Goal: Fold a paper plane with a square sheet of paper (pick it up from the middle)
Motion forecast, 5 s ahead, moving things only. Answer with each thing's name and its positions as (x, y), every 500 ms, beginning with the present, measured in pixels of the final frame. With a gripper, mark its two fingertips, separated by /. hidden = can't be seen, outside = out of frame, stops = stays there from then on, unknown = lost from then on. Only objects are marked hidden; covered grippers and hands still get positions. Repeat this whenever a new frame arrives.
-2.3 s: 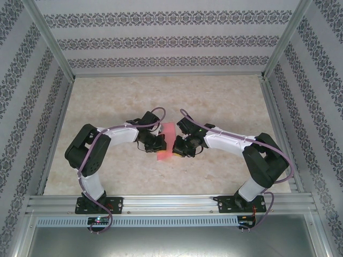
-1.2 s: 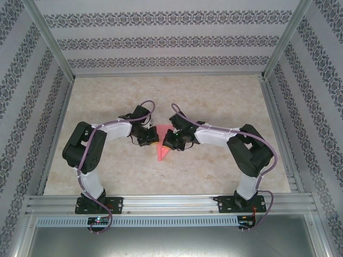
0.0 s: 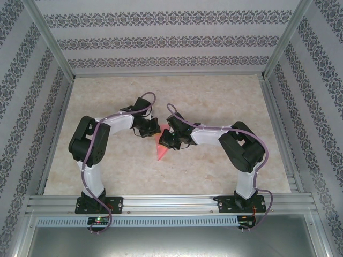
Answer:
robot's left gripper: (159, 133)/(160, 133) (159, 135)/(159, 135) (159, 135)/(159, 135) (159, 136)/(159, 135) (159, 136)/(159, 135) (159, 136)/(159, 135) (159, 136)/(159, 135) (147, 127)/(149, 126) (147, 135)/(149, 134) (152, 141)/(153, 141) (157, 152)/(158, 152)

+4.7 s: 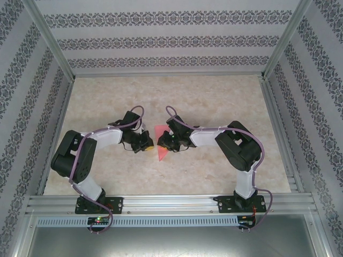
robot's left gripper: (153, 147)/(153, 147) (161, 151)/(161, 151) (162, 152)/(162, 152) (161, 157)/(161, 157) (160, 157)/(161, 157) (160, 156)/(160, 156) (161, 151)/(161, 150) (158, 144)/(161, 143) stops
robot's right gripper: (159, 145)/(162, 146) (160, 145)/(162, 146) (161, 145)/(162, 146) (161, 145)/(162, 146) (163, 141)/(167, 143) (165, 141)/(166, 141) (165, 145)/(166, 145) stops

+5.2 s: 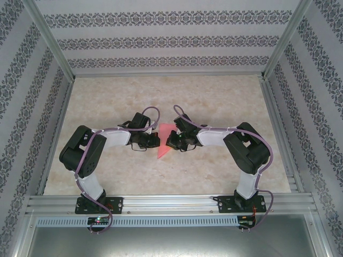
robot's left gripper: (159, 144)/(160, 144) (160, 144)/(160, 144) (160, 144)/(161, 144) (163, 152)/(164, 151) (164, 153)/(165, 153) stops
robot's right gripper: (168, 145)/(168, 145) (168, 146)/(168, 146) (168, 146)/(168, 146) (168, 146)/(168, 146) (168, 147)/(168, 147) (168, 147)/(168, 147) (167, 146)/(167, 146) (168, 146)/(168, 146) (168, 147)/(168, 147) (168, 148)/(168, 148) (183, 134)/(183, 134)

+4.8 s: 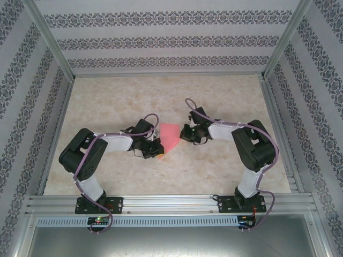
robot's left gripper: (164, 154)/(164, 154) (164, 154)/(164, 154) (163, 155)/(163, 155) (157, 162)/(158, 162) (162, 154)/(163, 154) (163, 156)/(163, 156) (163, 156)/(163, 156) (163, 156)/(163, 156) (162, 157)/(162, 156) (163, 145)/(165, 144) (162, 144)/(163, 143)
robot's right gripper: (181, 138)/(181, 138) (170, 143)/(170, 143) (170, 146)/(170, 146) (171, 146)/(171, 146) (171, 145)/(171, 145) (167, 147)/(167, 147) (167, 149)/(167, 149) (166, 151)/(166, 151) (181, 136)/(181, 136) (178, 133)/(184, 136) (173, 140)/(178, 143)

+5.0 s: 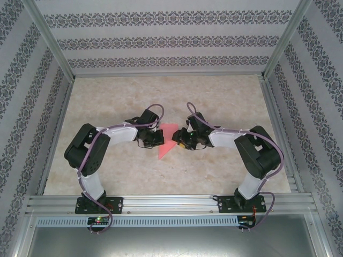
pink sheet of paper: (168, 138) (168, 138) (169, 135) (171, 132) (175, 133) (178, 135) (178, 137) (177, 138) stops
robot's left gripper: (162, 143)/(163, 143) (162, 144)/(162, 144) (162, 144)/(162, 143) (157, 140)/(163, 138) (148, 126)/(161, 123) (157, 132)/(170, 137) (165, 136)/(174, 144) (169, 140)/(175, 146) (169, 145)/(173, 148) (169, 147)/(171, 148) (172, 148)/(173, 149)
robot's right gripper: (173, 140)/(178, 143) (172, 140)/(176, 143) (170, 139)/(173, 142) (172, 139)/(172, 139) (181, 125)/(181, 125) (179, 133)/(179, 133) (179, 138)/(179, 138) (178, 140)/(178, 140) (177, 140)/(178, 141) (177, 132)/(184, 141) (181, 133)/(188, 137)

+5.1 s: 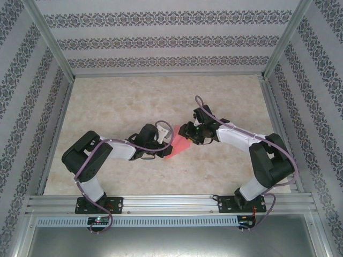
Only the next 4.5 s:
robot's right gripper: (180, 134)/(187, 138) (177, 139)/(183, 142) (178, 138)/(183, 141) (178, 139)/(184, 143) (175, 138)/(184, 143) (174, 138)/(184, 143) (174, 138)/(184, 143) (174, 139)/(183, 143) (177, 141)/(184, 143) (177, 141)/(184, 143)

